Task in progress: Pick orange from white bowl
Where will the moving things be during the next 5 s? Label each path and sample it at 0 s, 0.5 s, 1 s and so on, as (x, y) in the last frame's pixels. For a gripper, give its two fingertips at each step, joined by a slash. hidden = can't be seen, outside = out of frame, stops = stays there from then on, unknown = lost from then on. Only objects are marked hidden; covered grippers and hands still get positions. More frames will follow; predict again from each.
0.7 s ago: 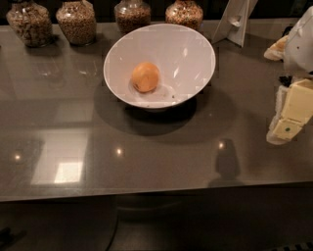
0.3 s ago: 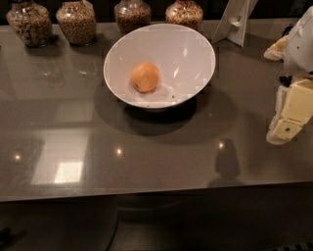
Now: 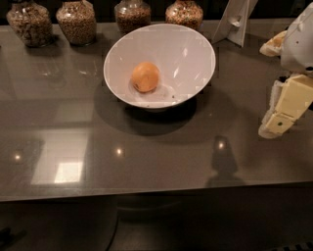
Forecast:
robot gripper: (265, 134)/(262, 50) (235, 110)/(241, 36) (204, 85)/(221, 22) (177, 75)/(197, 20) (171, 74)/(193, 18) (155, 73)/(178, 22) (139, 76)/(158, 35) (133, 77)/(145, 49) (133, 81)/(145, 53) (134, 86)/(146, 57) (136, 91)/(147, 62)

